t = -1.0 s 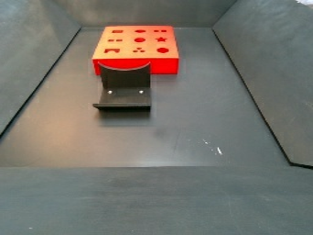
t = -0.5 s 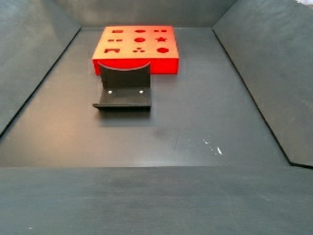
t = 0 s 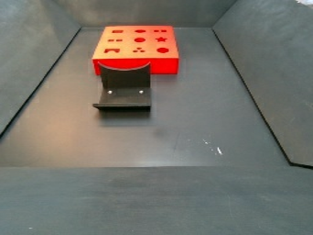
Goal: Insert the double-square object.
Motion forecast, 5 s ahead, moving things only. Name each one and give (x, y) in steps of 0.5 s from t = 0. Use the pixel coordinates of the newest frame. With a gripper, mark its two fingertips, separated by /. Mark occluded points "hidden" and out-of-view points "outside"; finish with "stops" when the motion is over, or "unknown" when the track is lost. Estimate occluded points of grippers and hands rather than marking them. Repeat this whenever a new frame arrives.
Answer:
red double-square peg: hidden hidden hidden hidden (126, 1) (122, 5) (118, 10) (116, 12) (116, 15) (114, 18) (112, 21)
robot gripper: outside outside outside outside outside outside outside (114, 1)/(114, 0) (114, 5)/(114, 3) (112, 9)/(112, 7) (109, 13)/(110, 10)

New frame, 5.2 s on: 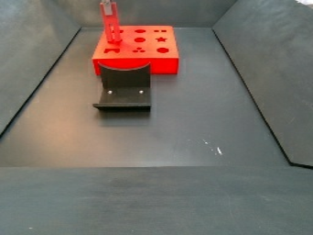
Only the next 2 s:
red double-square peg: (111, 23) (111, 23) (112, 23) (112, 31) (112, 39)
robot gripper: (109, 14)/(110, 12) (109, 14)/(110, 12) (110, 15)/(111, 12) (110, 24)/(111, 21) (110, 33)/(111, 30)

